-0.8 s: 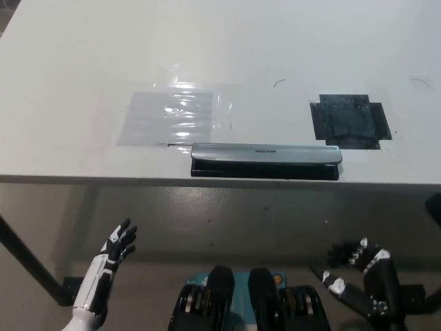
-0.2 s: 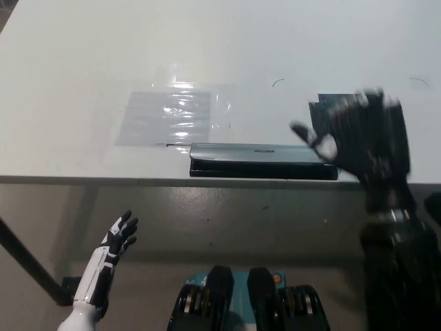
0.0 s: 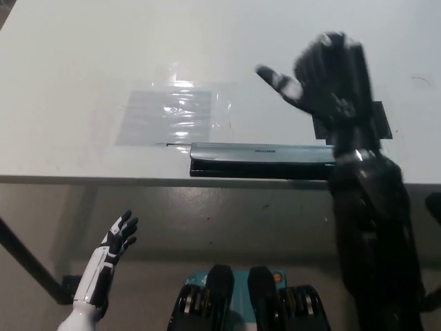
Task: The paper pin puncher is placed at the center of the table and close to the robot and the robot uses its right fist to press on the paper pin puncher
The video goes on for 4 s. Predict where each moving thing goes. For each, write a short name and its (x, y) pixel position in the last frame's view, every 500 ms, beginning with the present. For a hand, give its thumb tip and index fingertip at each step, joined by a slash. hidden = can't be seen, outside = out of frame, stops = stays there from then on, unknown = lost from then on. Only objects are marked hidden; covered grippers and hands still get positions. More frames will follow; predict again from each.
left robot hand: (130, 212)/(136, 219) (130, 209)/(136, 217) (129, 207)/(136, 215) (127, 215)/(134, 222) (126, 223)/(133, 230) (127, 223)/(134, 230) (127, 222)/(134, 229) (128, 212)/(135, 219) (128, 198)/(135, 205)
right robot hand: (258, 70)/(299, 69) (211, 93)/(249, 90) (202, 112)/(238, 110) (210, 124)/(240, 125) (208, 130)/(230, 129) (241, 103)/(270, 109) (291, 110)/(325, 117) (331, 195)/(364, 183) (324, 272)/(350, 239)

